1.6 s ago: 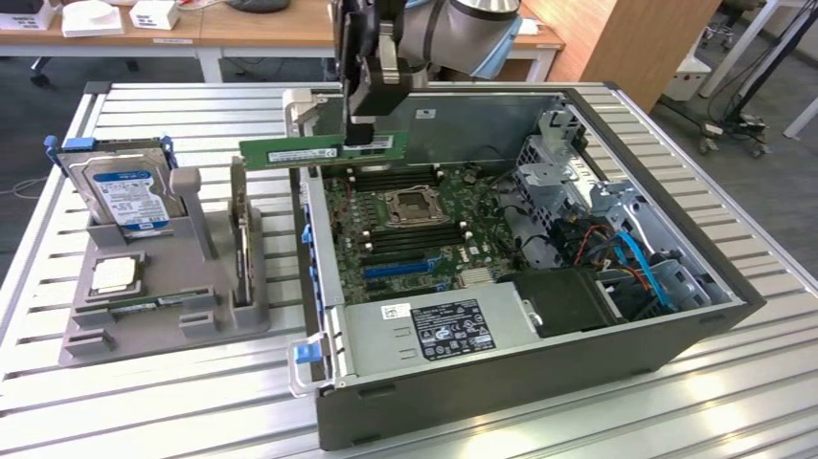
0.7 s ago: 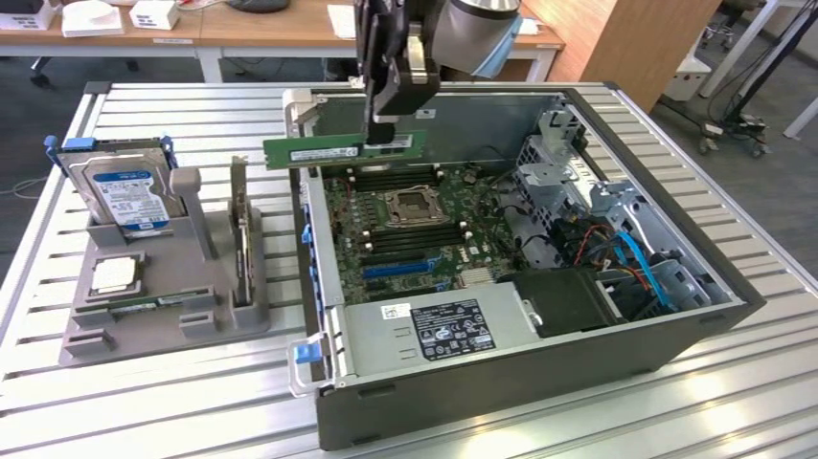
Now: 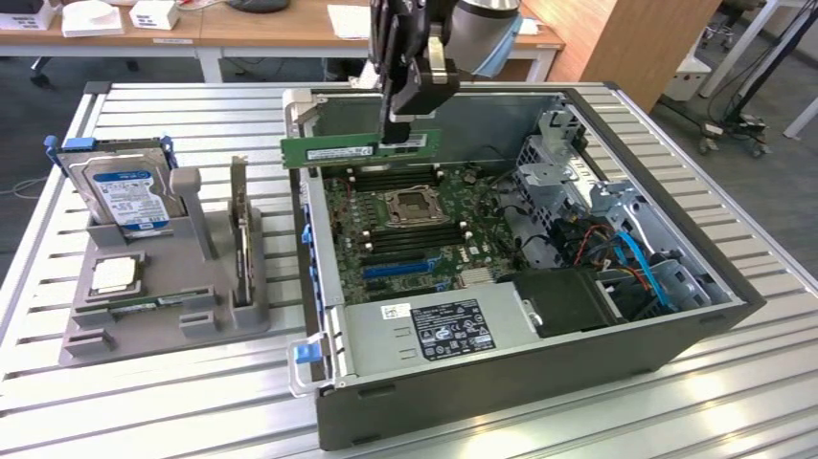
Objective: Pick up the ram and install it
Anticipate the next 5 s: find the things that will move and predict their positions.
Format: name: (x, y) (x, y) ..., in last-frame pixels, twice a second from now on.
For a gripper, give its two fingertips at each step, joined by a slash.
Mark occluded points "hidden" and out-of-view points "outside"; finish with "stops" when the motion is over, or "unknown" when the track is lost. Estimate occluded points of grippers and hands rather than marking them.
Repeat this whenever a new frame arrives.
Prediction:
green RAM stick: (362, 148) (375, 147) (388, 146) (402, 146) (416, 145) (430, 145) (443, 145) (456, 144) (465, 143) stops
robot gripper: (395, 143)/(395, 138) (407, 142)/(407, 137) (420, 141)/(420, 136) (434, 141)/(433, 136) (448, 140)/(447, 135) (462, 140)/(461, 135) (476, 139)/(474, 134) (489, 138)/(488, 134) (498, 137)/(496, 133) stops

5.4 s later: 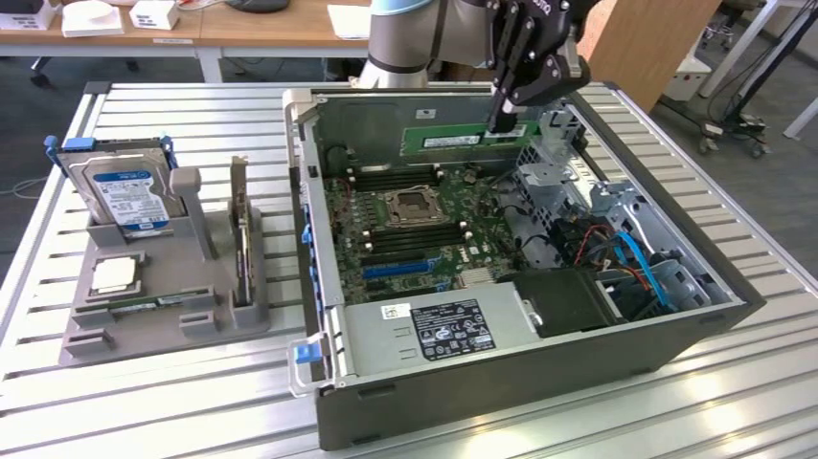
green RAM stick: (469, 138) (464, 130) (458, 122) (453, 114) (448, 106) (444, 99) (441, 92) (438, 88) (438, 88) (437, 91) (436, 96)
robot gripper: (501, 131)/(500, 128) (495, 124)/(493, 120) (488, 116)/(487, 112) (482, 108)/(481, 104) (476, 101)/(475, 97) (472, 94)/(471, 90) (468, 87)/(467, 83) (465, 83)/(464, 79) (465, 83)/(464, 79) (464, 87)/(463, 83) (462, 92)/(461, 88)

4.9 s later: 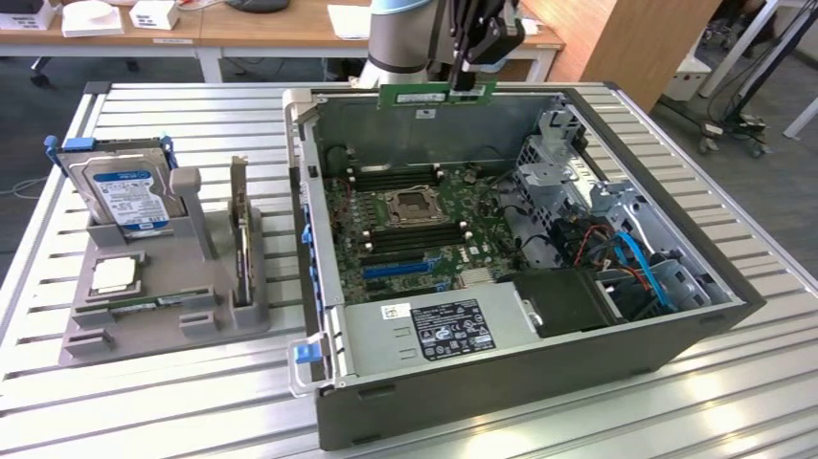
green RAM stick: (436, 94) (435, 101) (434, 107) (433, 113) (432, 118) (432, 119) (432, 120) (432, 121) (431, 125) (430, 129) (429, 133)
robot gripper: (463, 91)/(461, 87) (461, 97)/(460, 93) (460, 103)/(459, 99) (458, 109)/(457, 105) (457, 113)/(456, 109) (457, 114)/(456, 110) (456, 115)/(456, 111) (456, 117)/(456, 113) (455, 121)/(455, 117) (455, 125)/(455, 121) (454, 129)/(454, 125)

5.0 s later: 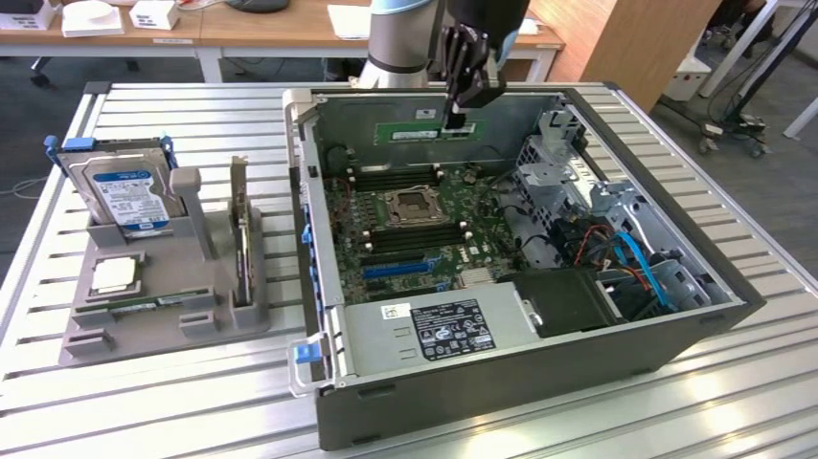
green RAM stick: (429, 133) (429, 137) (428, 141) (427, 145) (427, 148) (426, 151) (426, 154) (427, 155) (428, 158) stops
robot gripper: (454, 129)/(454, 125) (453, 133)/(453, 129) (452, 137)/(452, 133) (452, 141)/(451, 137) (451, 145)/(450, 141) (450, 147)/(449, 144) (450, 150)/(449, 146) (451, 151)/(450, 148) (452, 154)/(451, 150) stops

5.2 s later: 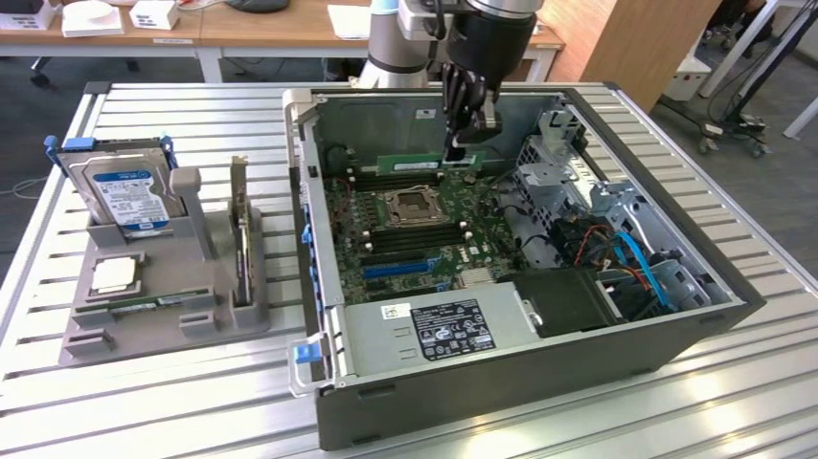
green RAM stick: (431, 164) (430, 169) (429, 174) (428, 179) (427, 183) (427, 186) (428, 186) (428, 187) stops
robot gripper: (455, 161)/(454, 157) (454, 166)/(452, 162) (452, 171)/(451, 167) (451, 176)/(450, 172) (450, 180)/(449, 177) (449, 183)/(449, 179) (449, 184)/(449, 180) (450, 184)/(450, 180) (452, 186)/(452, 182) stops

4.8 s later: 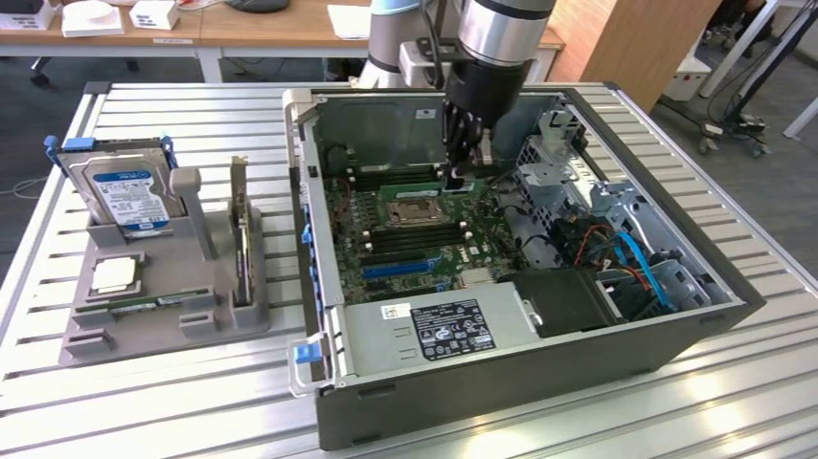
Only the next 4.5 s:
green RAM stick: (432, 191) (432, 193) (433, 194) (433, 196) (432, 200) (430, 204) (429, 208) (428, 211) stops
robot gripper: (455, 189)/(454, 185) (455, 190)/(454, 186) (455, 191)/(454, 188) (455, 193)/(453, 190) (453, 198)/(452, 194) (451, 202)/(450, 198) (450, 206)/(448, 202) (449, 209)/(448, 205) stops

